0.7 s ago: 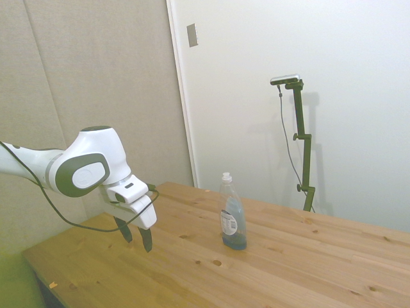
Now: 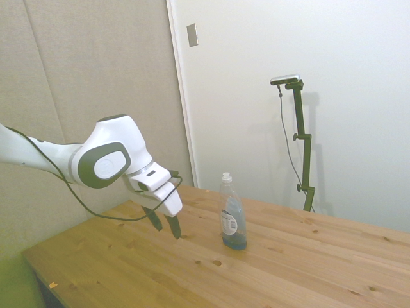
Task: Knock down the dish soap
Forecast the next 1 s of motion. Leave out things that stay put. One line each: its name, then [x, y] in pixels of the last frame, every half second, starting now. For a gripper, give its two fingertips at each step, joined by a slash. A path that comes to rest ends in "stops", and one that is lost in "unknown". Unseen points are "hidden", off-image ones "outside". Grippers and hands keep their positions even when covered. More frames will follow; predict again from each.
robot gripper: [160, 230]/[177, 239] [196, 230]/[206, 234] [224, 211]/[227, 211]

